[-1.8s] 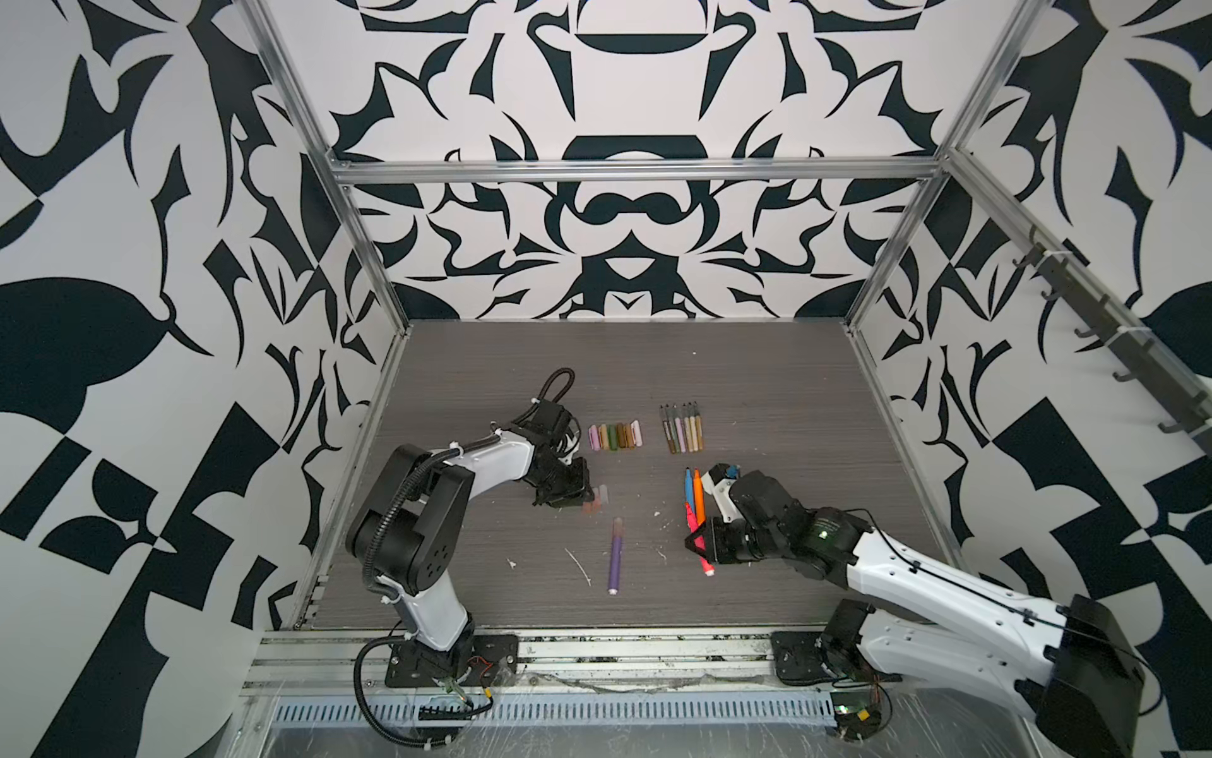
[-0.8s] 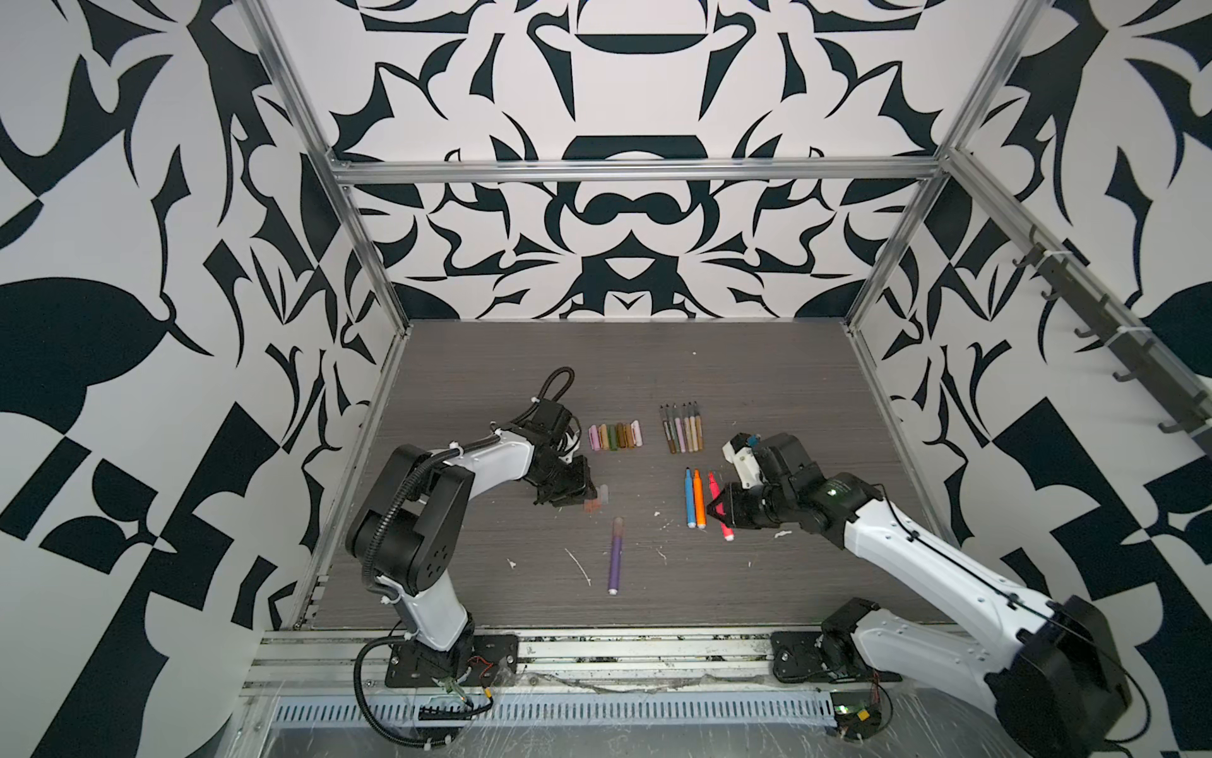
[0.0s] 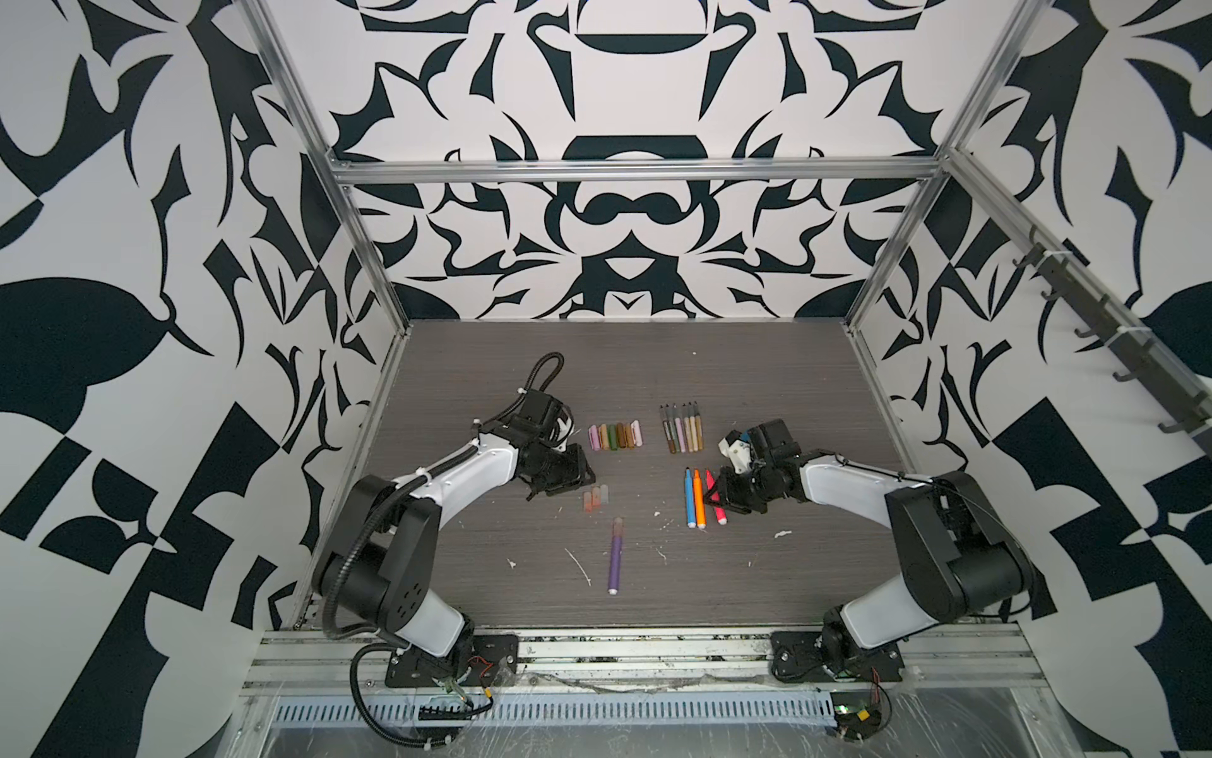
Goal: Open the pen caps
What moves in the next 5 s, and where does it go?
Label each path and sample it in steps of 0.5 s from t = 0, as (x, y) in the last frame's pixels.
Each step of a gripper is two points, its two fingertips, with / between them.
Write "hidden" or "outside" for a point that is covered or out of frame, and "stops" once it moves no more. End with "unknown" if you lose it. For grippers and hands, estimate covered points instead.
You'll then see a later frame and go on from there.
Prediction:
purple marker: (615, 557) (615, 557) (615, 557) (615, 557) (615, 557) (621, 557) (644, 548) (684, 514) (689, 507) stops
translucent purple marker cap: (617, 527) (617, 527) (617, 527) (617, 527) hidden hidden hidden (689, 470) stops
robot's left gripper: (579, 484)/(594, 480) (577, 479)/(592, 475) (577, 477)/(592, 472) (575, 465)/(589, 459) (548, 447)/(565, 439) (543, 453)/(560, 445) (552, 453)/(568, 445) (595, 468)/(611, 459) (657, 470)/(676, 463) (673, 474)/(691, 467) (682, 473)/(697, 466)
robot's right gripper: (705, 500)/(709, 501) (701, 497)/(711, 500) (702, 496)/(716, 500) (693, 508)/(710, 509) (611, 566)/(629, 564) (613, 569)/(629, 569) (632, 563)/(638, 564) (681, 524)/(687, 524) (688, 520)/(693, 520) stops

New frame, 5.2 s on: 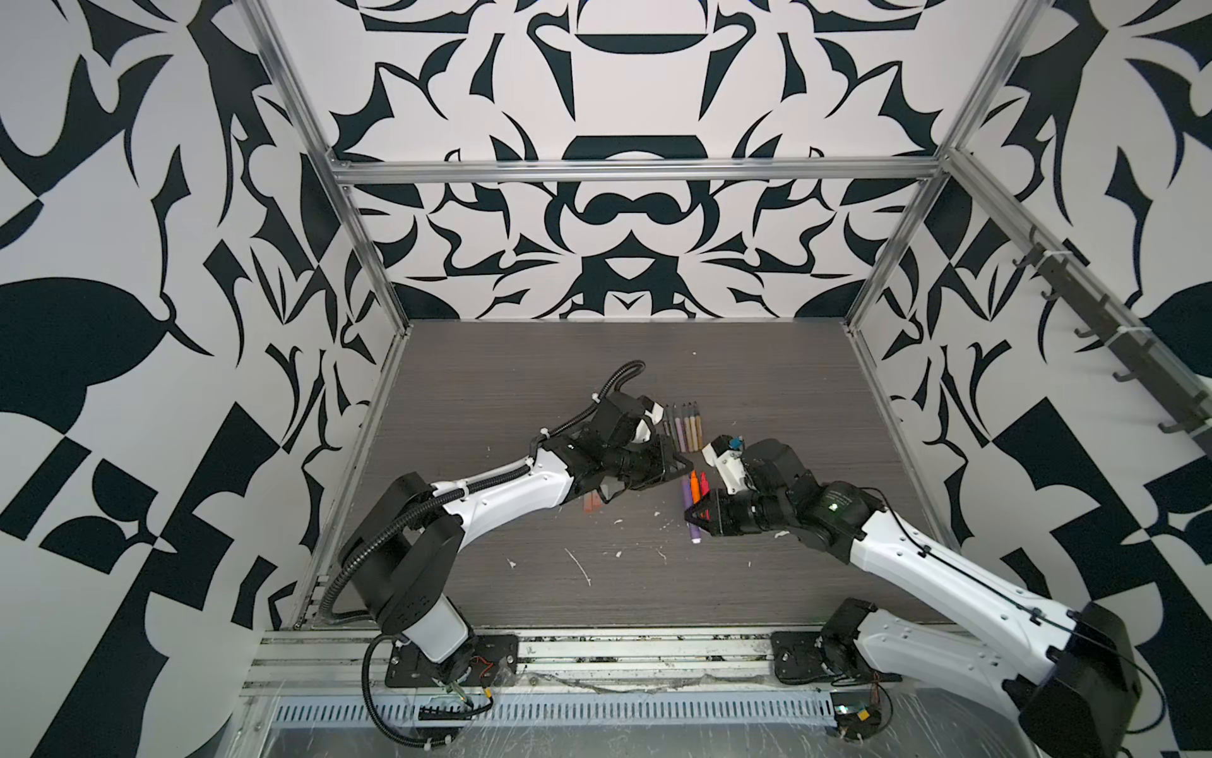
purple marker: (689, 504) (678, 481) (695, 536) (708, 511) (722, 497) stops
translucent purple marker cap: (682, 468) (663, 443) hidden hidden (585, 493) (582, 499) stops
robot's left gripper: (689, 470)/(690, 470) (661, 434)/(665, 432) (601, 374)/(604, 371) (576, 449)/(581, 447) (582, 485)/(587, 483) (580, 498)/(586, 496) (577, 506)/(584, 504) (574, 507)/(586, 504) (567, 485)/(581, 482) (540, 463)/(562, 458) (493, 457)/(525, 448)
robot's right gripper: (686, 516)/(690, 516) (676, 494)/(679, 493) (692, 545)/(696, 545) (705, 522)/(709, 522) (721, 502)/(725, 503) stops

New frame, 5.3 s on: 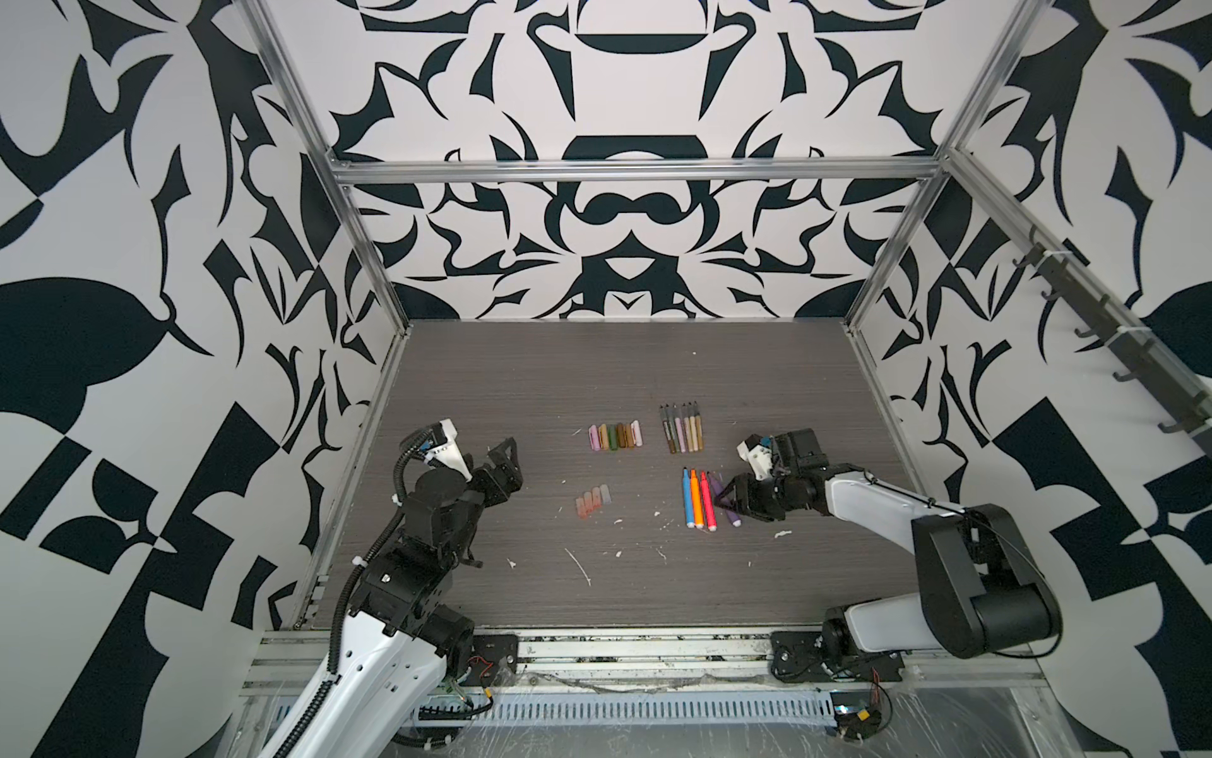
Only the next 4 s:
robot's left gripper: (473, 456)/(513, 441) (470, 452)/(518, 436) (446, 442)/(498, 423) (431, 448)/(486, 431) (438, 452)/(491, 440) (432, 441)/(482, 425) (419, 445)/(467, 430) (439, 431)/(485, 424) (437, 430)/(482, 422)
robot's right gripper: (715, 502)/(729, 506) (707, 501)/(721, 506) (705, 501)/(720, 508) (703, 500)/(718, 507) (766, 434)/(794, 439) (761, 463)/(808, 460) (759, 433)/(806, 431) stops

